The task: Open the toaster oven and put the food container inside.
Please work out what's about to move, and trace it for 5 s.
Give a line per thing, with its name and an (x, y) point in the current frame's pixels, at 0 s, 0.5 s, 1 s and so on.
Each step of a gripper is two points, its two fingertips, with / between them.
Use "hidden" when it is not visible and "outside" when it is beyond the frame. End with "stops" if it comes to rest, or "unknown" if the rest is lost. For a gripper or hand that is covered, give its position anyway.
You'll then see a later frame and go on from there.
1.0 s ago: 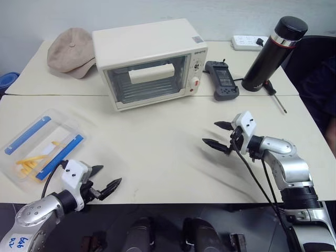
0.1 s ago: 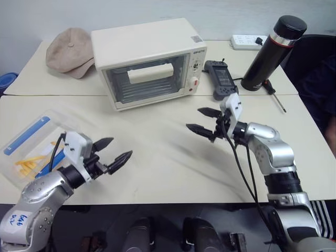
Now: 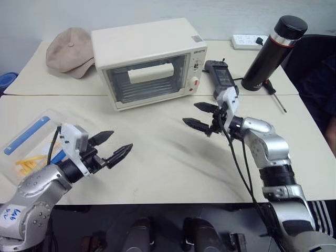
toaster oven glass door: (148, 80) (141, 81) (138, 83) (139, 102) (144, 113) (148, 120) stops
clear food container with blue clips: (40, 150) (33, 153) (30, 155) (25, 159) (27, 157) (29, 155) (29, 155) (29, 155) (29, 155) (35, 153) (60, 149)
left gripper: (114, 131)/(133, 144) (108, 110)/(129, 128) (104, 108)/(127, 124) (100, 75)/(102, 78) (113, 114)/(116, 117) (120, 141)/(122, 143) (69, 154)/(75, 157) outside (10, 169)/(10, 173) (10, 170)/(12, 175) (32, 160)/(32, 169)
right gripper: (194, 104)/(182, 119) (172, 74)/(159, 89) (159, 75)/(150, 93) (161, 99)/(153, 120) (187, 110)/(181, 133) (200, 110)/(195, 136) (174, 107)/(177, 135) (164, 110)/(172, 139) (166, 112)/(172, 141) (171, 111)/(176, 141) (187, 104)/(188, 131)

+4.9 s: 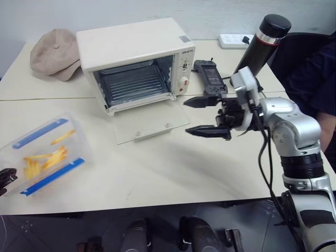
clear food container with blue clips: (45, 156) (124, 119) (141, 111) (150, 113) (145, 114) (145, 114) (141, 97) (137, 81) (133, 81) (130, 82) (129, 82)
left gripper: (16, 170)/(17, 177) (94, 121)/(93, 135) (114, 113)/(116, 120) (120, 97)/(123, 102) (101, 79)/(104, 82) (135, 143)/(139, 145) (132, 116)/(135, 119) (129, 94)/(131, 97) (122, 100)/(127, 103) (103, 110)/(114, 127) (83, 118)/(98, 143)
right gripper: (183, 103)/(185, 130) (203, 106)/(201, 133) (204, 106)/(200, 133) (205, 105)/(200, 131) (195, 117)/(193, 131) (170, 141)/(169, 143) (163, 116)/(161, 119) (157, 96)/(155, 98) (161, 96)/(160, 98) (177, 118)/(176, 120) (186, 132)/(184, 134)

